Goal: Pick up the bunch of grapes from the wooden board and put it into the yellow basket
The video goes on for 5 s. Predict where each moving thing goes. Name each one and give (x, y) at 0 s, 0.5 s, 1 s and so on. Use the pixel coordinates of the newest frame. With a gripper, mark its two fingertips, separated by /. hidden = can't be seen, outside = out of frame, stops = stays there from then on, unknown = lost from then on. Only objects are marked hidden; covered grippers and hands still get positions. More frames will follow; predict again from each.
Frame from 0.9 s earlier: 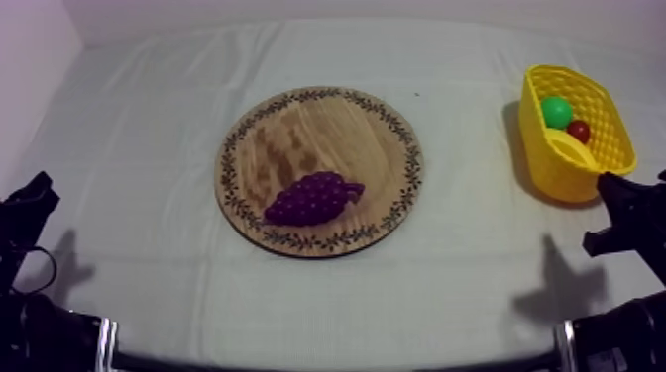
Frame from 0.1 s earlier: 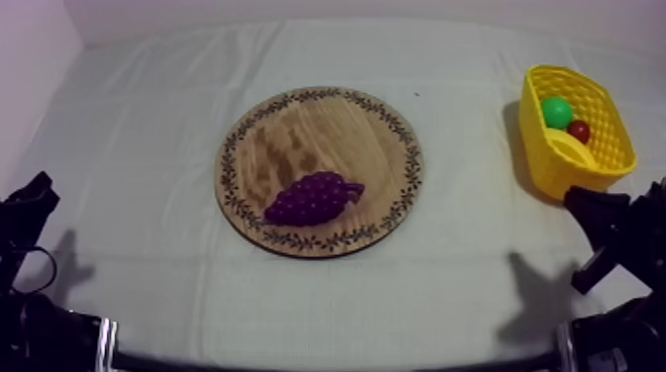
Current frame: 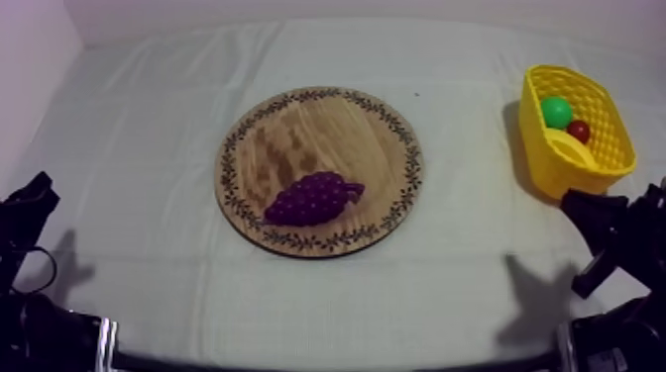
purple bunch of grapes: (313, 200) (313, 200) (313, 200) (313, 200) (313, 200) (313, 200) (313, 200) (313, 200) (311, 198) (308, 188) (303, 138)
robot's right gripper: (572, 200)/(572, 200) (557, 190)/(557, 190) (502, 148)/(502, 148) (399, 112)/(399, 111) (351, 134)/(351, 125) (348, 168)/(342, 92) (338, 204)/(330, 127) (321, 222)/(314, 153) (321, 223)/(315, 159) (319, 213)/(315, 169) (305, 153)/(306, 103)

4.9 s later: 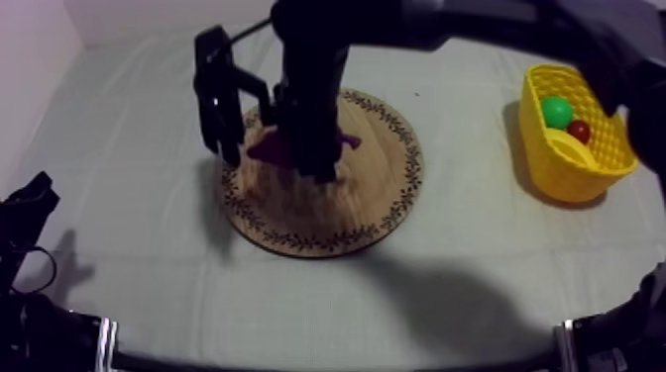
purple bunch of grapes: (301, 149) (312, 97) (389, 45) (511, 36) (607, 73) (613, 103) (586, 129) (565, 151) stops
robot's right gripper: (309, 168)/(309, 120) (310, 115)/(314, 57) (385, 66)/(404, 18) (507, 52)/(536, 24) (594, 84)/(627, 71) (597, 111)/(630, 100) (569, 132)/(615, 121) (592, 114)/(621, 107) (624, 109)/(626, 109) (633, 129)/(634, 129) (596, 181)/(597, 181)

